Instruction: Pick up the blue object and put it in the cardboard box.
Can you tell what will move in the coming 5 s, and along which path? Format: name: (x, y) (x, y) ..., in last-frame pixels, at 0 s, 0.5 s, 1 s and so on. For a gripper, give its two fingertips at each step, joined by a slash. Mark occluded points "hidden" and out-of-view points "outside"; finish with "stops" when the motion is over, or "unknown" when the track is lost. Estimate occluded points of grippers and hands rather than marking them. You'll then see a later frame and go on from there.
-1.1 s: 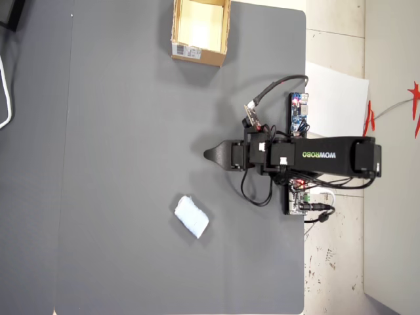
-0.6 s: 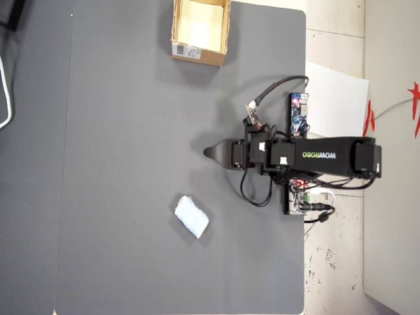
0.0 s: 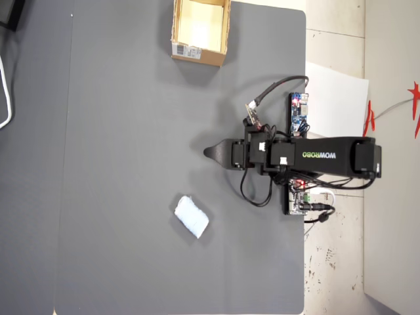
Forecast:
light blue sponge: (192, 217) (192, 217) (192, 217) (192, 217) (192, 216) (192, 213) (193, 198) (187, 119) (189, 35) (200, 12) (198, 20)
black robot gripper: (203, 152)/(207, 154) (203, 156)/(207, 157) (199, 186)/(204, 183) (192, 220)/(200, 210) (181, 226)/(195, 206) (182, 218)/(192, 204) (181, 193)/(188, 190) (183, 100)/(189, 107) (193, 15)/(195, 30) (207, 0)/(206, 14) (208, 11)/(208, 37)

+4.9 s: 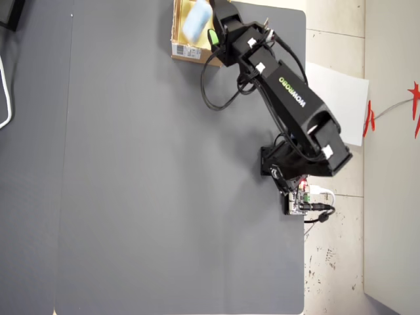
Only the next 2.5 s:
black robot gripper: (209, 0)/(209, 28) (204, 54)/(206, 72) (199, 108)/(203, 116) (199, 145)/(203, 146) (203, 153)/(207, 154) (203, 153)/(207, 154)

